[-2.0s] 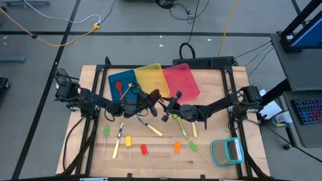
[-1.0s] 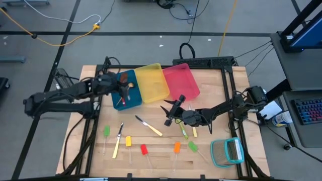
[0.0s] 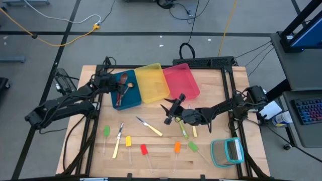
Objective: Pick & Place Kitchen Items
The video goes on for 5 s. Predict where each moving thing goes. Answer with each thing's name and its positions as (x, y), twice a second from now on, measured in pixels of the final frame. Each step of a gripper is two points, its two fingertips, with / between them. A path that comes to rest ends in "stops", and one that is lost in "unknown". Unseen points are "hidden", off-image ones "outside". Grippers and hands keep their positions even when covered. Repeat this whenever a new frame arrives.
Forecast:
green spoon: (181, 124) (181, 124) (181, 124) (181, 124) (181, 124) (181, 124) (181, 124) (178, 122) (173, 116) (169, 112) (163, 109)
cream-handled knife: (193, 121) (193, 121) (193, 121) (193, 121) (193, 121) (193, 121) (193, 121) (194, 120) (197, 118) stops
robot's left gripper: (124, 84)/(125, 84) (122, 86)/(123, 87) (123, 86)/(124, 87) (122, 86)/(125, 87) (126, 79)/(129, 81) (135, 84)/(136, 87) (137, 89)/(137, 93) (137, 91)/(138, 94) (139, 96)/(139, 99) (149, 107)/(149, 111) (161, 111)/(161, 115)
robot's right gripper: (161, 104)/(164, 99) (161, 104)/(164, 99) (161, 104)/(164, 99) (161, 104)/(164, 99) (164, 111)/(167, 106) (173, 120)/(176, 117) (179, 121)/(182, 118) (177, 120)/(179, 117) (170, 115)/(171, 114) (164, 109)/(164, 108) (159, 108)/(160, 107)

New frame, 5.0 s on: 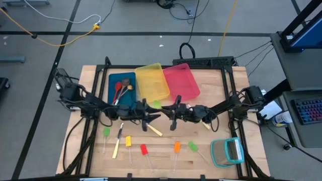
green spoon: (163, 109) (160, 109) (154, 107) (146, 103) (138, 100) (134, 95) (129, 91) (126, 88) (125, 88) (127, 92) (126, 91)
robot's left gripper: (161, 111)/(161, 115) (165, 108)/(166, 112) (166, 110)/(166, 111) (159, 110)/(159, 111) (144, 103)/(145, 104) (130, 95)/(131, 96) (130, 96)/(130, 96) (127, 93)/(128, 93) (126, 94)/(127, 94) (124, 96)/(126, 97) (123, 94)/(126, 96)
robot's right gripper: (159, 108)/(160, 107) (157, 109)/(157, 108) (156, 110)/(157, 108) (156, 113)/(158, 107) (158, 117)/(160, 111) (160, 119)/(162, 113) (161, 119)/(163, 114) stops

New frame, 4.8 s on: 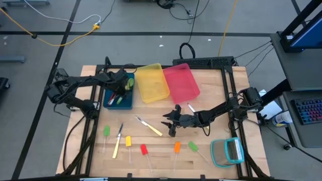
cream-handled knife: (199, 116) (199, 116) (199, 116) (199, 116) (199, 116) (199, 116) (196, 116) (186, 111) (182, 95) (181, 82) (182, 80)
robot's left gripper: (123, 94)/(126, 95) (125, 90)/(127, 91) (127, 90)/(129, 92) (130, 96)/(131, 99) (135, 103)/(136, 107) (142, 111)/(142, 115) (142, 112)/(143, 116) (143, 112)/(144, 116) (144, 113)/(144, 116) (143, 112)/(144, 116) (143, 109)/(144, 113)
robot's right gripper: (161, 122)/(163, 116) (161, 122)/(163, 116) (161, 122)/(163, 116) (179, 118)/(181, 113) (195, 116)/(199, 112) (199, 119)/(203, 115) (198, 117)/(199, 116) (185, 117)/(186, 116) (177, 102)/(177, 100) (182, 81)/(183, 80) (182, 81)/(183, 80)

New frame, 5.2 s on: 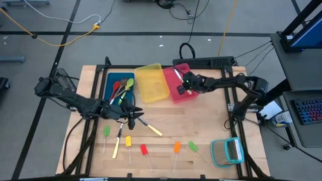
cream-handled knife: (182, 81) (183, 82) (185, 83) (187, 84) stops
robot's right gripper: (183, 83)/(184, 82) (184, 84)/(186, 83) (180, 78)/(183, 76) (165, 100)/(166, 96) (158, 122)/(159, 118) (152, 128)/(152, 124) (155, 132)/(156, 128) (155, 135)/(155, 131) (157, 132)/(157, 128) (157, 130)/(157, 125) (159, 127)/(160, 123)

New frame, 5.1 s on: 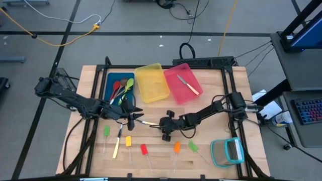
cream-handled knife: (151, 124) (151, 123) (149, 123) (152, 116) (163, 86) (176, 73) (182, 80) (182, 83) (182, 84) (181, 83) (178, 85)
robot's right gripper: (159, 127)/(160, 123) (159, 125)/(159, 123) (159, 126)/(159, 124) (163, 118)/(163, 115) (173, 93)/(174, 91) (181, 82)/(183, 81) (186, 89)/(188, 88) (187, 90)/(188, 89) (186, 88)/(188, 87) (185, 87)/(188, 85) (181, 87)/(184, 84)

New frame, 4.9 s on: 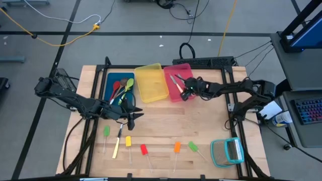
robot's left gripper: (143, 110)/(144, 114) (143, 110)/(144, 114) (141, 111)/(142, 115) (141, 121)/(141, 124) (141, 127)/(142, 131) (136, 130)/(138, 134) (115, 136)/(119, 139) (113, 140)/(116, 142) (113, 142)/(116, 145) (116, 141)/(119, 144) (118, 141)/(119, 142)
robot's right gripper: (183, 87)/(186, 84) (174, 95)/(177, 90) (172, 111)/(174, 105) (173, 115)/(174, 110) (173, 114)/(174, 109) stops

